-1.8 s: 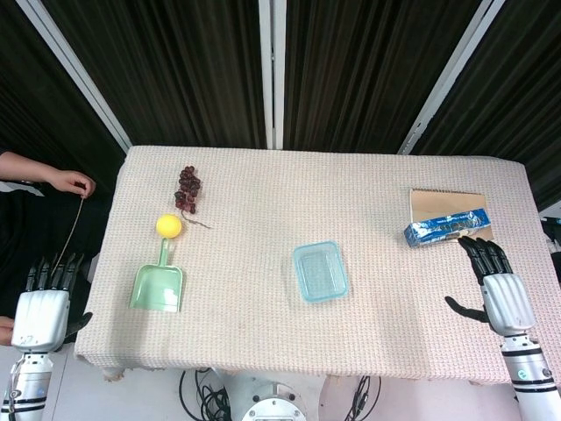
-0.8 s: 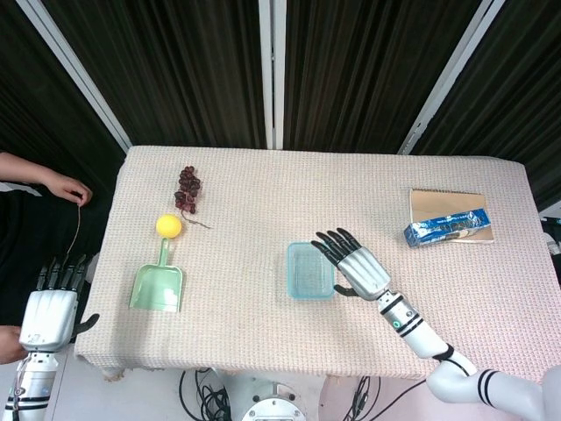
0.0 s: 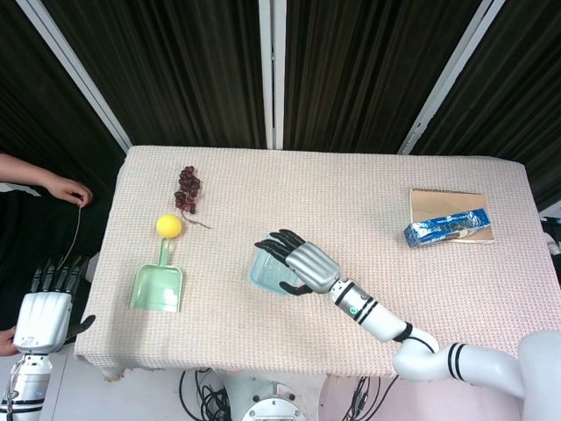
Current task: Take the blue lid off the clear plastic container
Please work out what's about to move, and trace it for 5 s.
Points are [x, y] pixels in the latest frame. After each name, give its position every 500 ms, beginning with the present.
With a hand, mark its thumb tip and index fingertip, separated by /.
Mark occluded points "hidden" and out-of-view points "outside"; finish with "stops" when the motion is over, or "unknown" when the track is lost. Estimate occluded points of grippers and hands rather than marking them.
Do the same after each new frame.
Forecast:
blue plastic lid: [280, 265] [280, 265] [286, 268] [302, 277] [302, 278] [302, 278] [302, 278] [302, 276] stops
clear plastic container: [280, 268] [280, 268] [286, 272] [302, 281] [302, 281] [302, 281] [302, 281] [302, 279] stops
thin beige string: [60, 266] [47, 265] [53, 249] [11, 256] [17, 257] [28, 252] [22, 247] [17, 243] [19, 241] [23, 242] [27, 243]
left robot hand: [94, 317]/[80, 256] [95, 318]/[81, 259] [97, 317]/[86, 257] [110, 313]/[108, 254] [142, 311]/[153, 254] [252, 325]/[288, 279] [286, 308]/[322, 263] [288, 300]/[319, 251] [284, 300]/[312, 250] [285, 298]/[309, 249] [287, 296]/[307, 247]
right robot hand: [280, 283]/[255, 245] [265, 253]/[233, 220] [284, 251]/[259, 230] [327, 264]/[304, 242] [348, 274]/[337, 224] [392, 255]/[401, 197] [404, 257]/[419, 199] [405, 260]/[420, 203] [406, 266]/[420, 208] [385, 278]/[387, 228] [357, 292]/[345, 252]
human hand on the right: [82, 203]/[83, 206] [82, 203]/[83, 206] [40, 195]/[60, 209] [11, 228]/[15, 230] [3, 240]/[6, 248] [2, 232]/[5, 237] [3, 229]/[4, 235] [31, 206]/[28, 217] [46, 187]/[43, 201] [52, 177]/[49, 190] [58, 169]/[53, 179]
human hand on the left: [17, 330]/[21, 339] [9, 336]/[15, 342] [6, 307]/[10, 316] [7, 263]/[12, 271] [13, 257]/[17, 266] [17, 246]/[20, 252] [4, 245]/[10, 253] [1, 284]/[3, 294] [2, 311]/[6, 320] [3, 316]/[13, 324] [3, 318]/[20, 325]

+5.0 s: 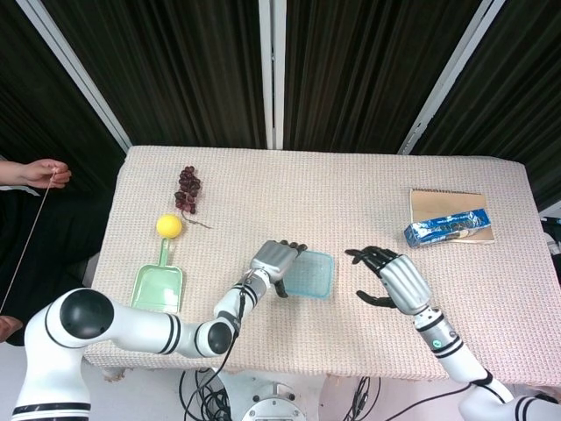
blue plastic lid: [303, 273] [306, 273] [305, 273] [305, 272] [305, 271] [306, 269] [308, 269] [307, 271] [310, 271] [322, 262] [350, 242]
thin beige string: [27, 243] [29, 242] [31, 246] [33, 255] [34, 256] [32, 249] [29, 241] [35, 234] [36, 233] [32, 232] [31, 232]
left robot hand: [287, 296]/[307, 247] [288, 296]/[309, 247] [289, 297]/[309, 247] [289, 297]/[308, 247] [289, 296]/[308, 247] [289, 295]/[309, 246] [289, 295]/[311, 245] [290, 298]/[313, 249] [288, 298]/[313, 247] [271, 289]/[294, 235] [224, 266]/[236, 208]
right robot hand: [357, 292]/[345, 252] [329, 302]/[324, 288] [323, 303]/[320, 288] [322, 300]/[320, 286] [323, 297]/[322, 283] [325, 295]/[325, 280] [327, 293]/[328, 278] [322, 286]/[323, 279] [323, 287]/[321, 282] [335, 282]/[331, 276] [359, 262]/[357, 255]
human hand on the right: [58, 169]/[53, 179] [61, 170]/[53, 175] [64, 176]/[55, 183] [65, 193]/[58, 199] [62, 192]/[54, 199] [63, 179]/[53, 189] [65, 170]/[55, 180] [67, 165]/[66, 171] [66, 165]/[68, 170] [64, 167]/[65, 173] [65, 179]/[65, 185]
human hand on the left: [3, 318]/[20, 325] [4, 314]/[21, 319] [6, 314]/[19, 313] [4, 317]/[11, 311] [10, 317]/[16, 315] [10, 311]/[17, 313] [4, 303]/[11, 305] [6, 300]/[12, 303] [7, 301]/[13, 306] [4, 299]/[11, 305] outside

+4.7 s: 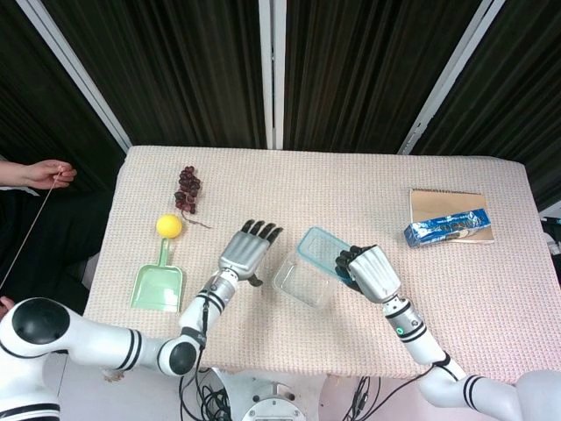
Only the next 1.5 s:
blue plastic lid: [329, 255] [364, 232] [361, 238] [359, 244]
left robot hand: [261, 283]/[282, 228] [200, 255]/[206, 195] [143, 275]/[139, 215] [86, 295]/[71, 235]
right robot hand: [341, 278]/[338, 271] [372, 251]/[369, 244] [413, 271]/[420, 242] [455, 292]/[472, 241]
human hand on the right: [63, 168]/[64, 174] [67, 186]/[66, 192] [67, 180]/[66, 186] [67, 173]/[67, 179]

